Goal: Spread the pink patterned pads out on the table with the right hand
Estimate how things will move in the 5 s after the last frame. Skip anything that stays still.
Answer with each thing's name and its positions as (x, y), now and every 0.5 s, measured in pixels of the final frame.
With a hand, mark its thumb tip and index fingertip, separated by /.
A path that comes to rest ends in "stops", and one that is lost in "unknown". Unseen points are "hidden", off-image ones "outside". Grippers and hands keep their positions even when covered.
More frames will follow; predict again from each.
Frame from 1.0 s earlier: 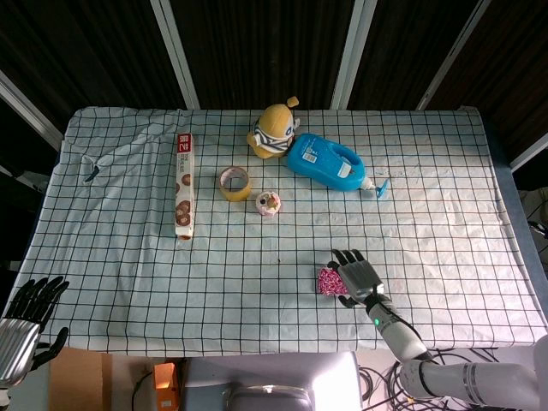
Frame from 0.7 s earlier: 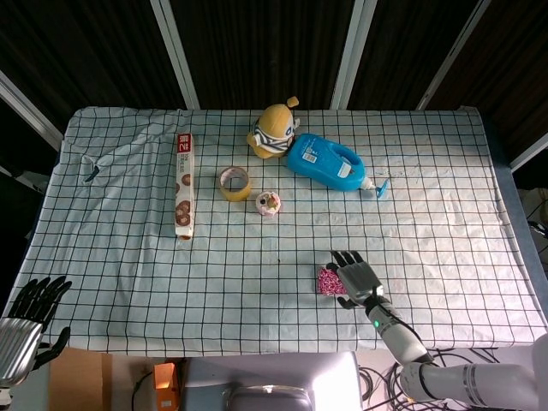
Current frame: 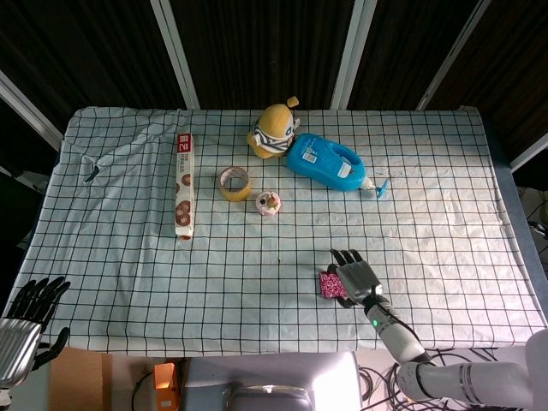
pink patterned pad: (339, 283) (347, 273) (381, 259) stops
pink patterned pad: hidden (339, 284) (339, 284) (339, 284) (339, 284) (339, 284) (340, 285) (341, 285) (343, 279) (335, 250) (323, 249)
right robot hand: (337, 296)/(328, 271) (343, 286)/(334, 260) (376, 270)/(371, 246) (369, 283)/(359, 248) (354, 296)/(343, 264) (349, 297)/(338, 268) (348, 297)/(338, 270) (348, 297)/(337, 271) (348, 292)/(337, 265) (337, 263)/(332, 236) (347, 274)/(339, 231)

